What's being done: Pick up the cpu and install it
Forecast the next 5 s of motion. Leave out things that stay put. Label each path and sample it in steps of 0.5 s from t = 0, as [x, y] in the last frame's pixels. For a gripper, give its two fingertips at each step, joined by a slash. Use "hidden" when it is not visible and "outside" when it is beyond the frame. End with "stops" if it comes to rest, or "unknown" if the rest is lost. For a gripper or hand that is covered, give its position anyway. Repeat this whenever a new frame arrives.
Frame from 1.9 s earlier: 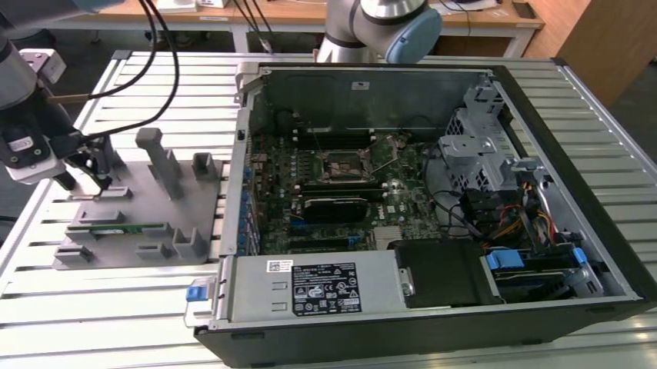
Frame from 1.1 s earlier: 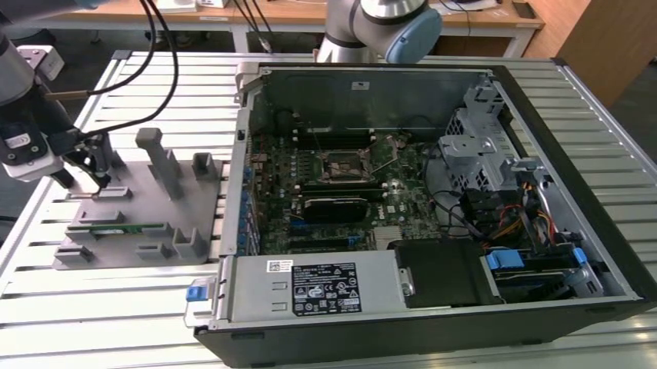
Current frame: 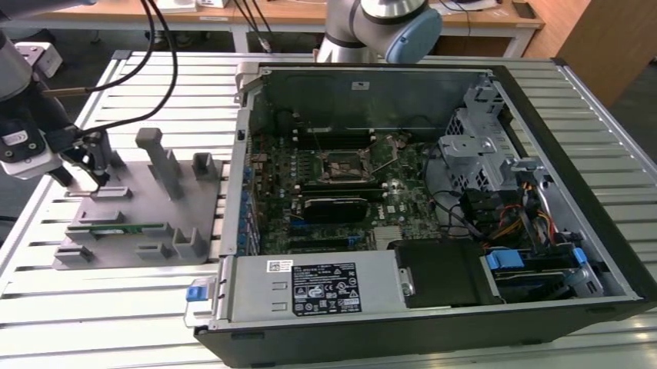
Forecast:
silver square CPU: [82, 182] [81, 182] [81, 181] [80, 180] [79, 180] [78, 179] [78, 178] [76, 177] [75, 176] stops

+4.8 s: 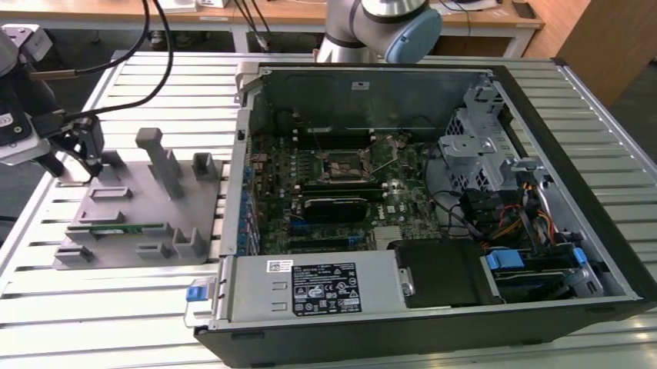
silver square CPU: [73, 173] [72, 172] [71, 170] [69, 169] [68, 166] [67, 165] [66, 164] [64, 162] [62, 160] [60, 157] [58, 156]
gripper: [99, 176]/[67, 177] [98, 175]/[66, 175] [97, 174]/[65, 174] [95, 172]/[63, 172] [94, 170]/[62, 171] [93, 169]/[61, 170] [92, 168]/[59, 168] [91, 166]/[58, 166] [89, 163]/[56, 164] [87, 161]/[54, 161] [85, 159]/[52, 159]

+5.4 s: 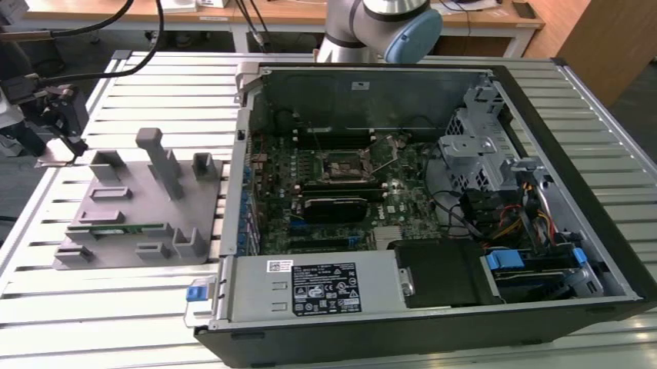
silver square CPU: [56, 154] [55, 152] [54, 151] [53, 151] [53, 150] [52, 148] [51, 147] [49, 146] [48, 144] [47, 141] [45, 139]
gripper: [84, 157]/[50, 157] [83, 155]/[49, 156] [83, 155]/[48, 155] [82, 154]/[48, 155] [82, 154]/[48, 154] [81, 153]/[47, 153] [80, 151]/[45, 152] [79, 150]/[44, 150] [78, 148]/[43, 149] [77, 146]/[42, 147] [75, 144]/[39, 144]

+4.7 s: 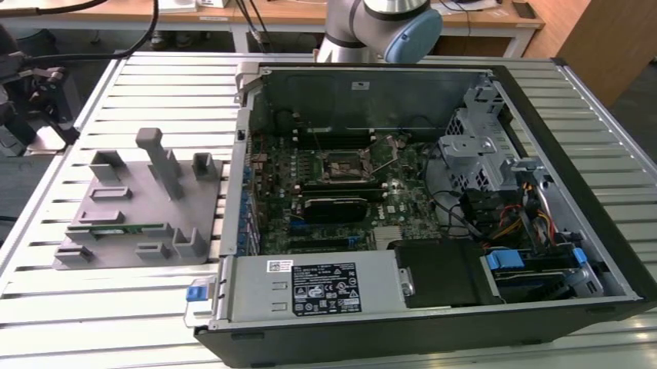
silver square CPU: [46, 140] [44, 138] [42, 136] [40, 134] [39, 132] [37, 130] [34, 127] [32, 125] [29, 122] [26, 119] [22, 114]
gripper: [76, 145]/[41, 146] [74, 143]/[39, 143] [73, 141]/[37, 141] [71, 139]/[35, 139] [70, 137]/[34, 138] [69, 135]/[32, 136] [66, 133]/[30, 133] [65, 130]/[27, 130] [63, 128]/[25, 128] [60, 125]/[23, 125] [57, 120]/[19, 120]

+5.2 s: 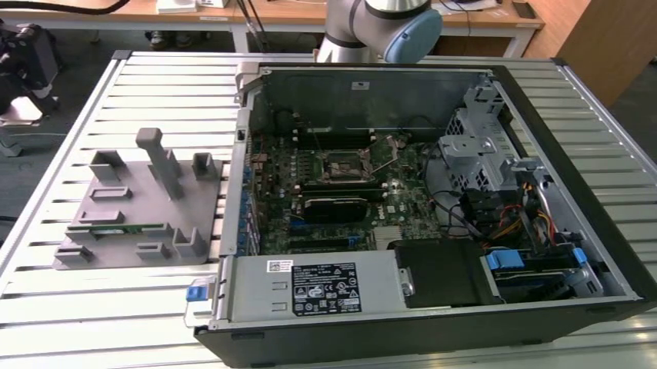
silver square CPU: [20, 112] [15, 103] [9, 95] [4, 86] [3, 81] [9, 80] [14, 80] [20, 80] [26, 80] [31, 80] [38, 80]
gripper: [55, 117]/[16, 117] [50, 109]/[10, 109] [44, 101]/[4, 101] [39, 93]/outside [36, 88]/outside [45, 88]/[3, 88] [52, 88]/[11, 88] [58, 88]/[17, 88] [63, 88]/[21, 88] [68, 88]/[26, 88] [74, 88]/[32, 88]

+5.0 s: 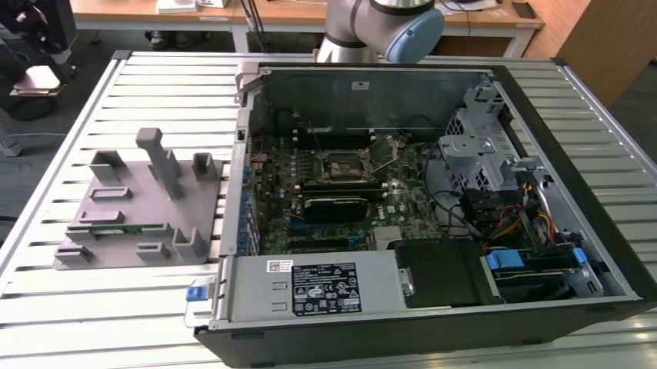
silver square CPU: [38, 80] [45, 80] [51, 80] [56, 80] [63, 80] [69, 80] [75, 80] [81, 80] [86, 80] [92, 80] [99, 80]
gripper: [74, 88]/[32, 88] [80, 88]/[39, 88] [86, 88]/[45, 88] [91, 88]/[50, 88] [97, 88]/[56, 88] [103, 88]/[63, 88] [108, 88]/[68, 88] [114, 88]/[73, 88] [118, 88]/[78, 88] [123, 88]/[83, 88] [128, 88]/[88, 88]

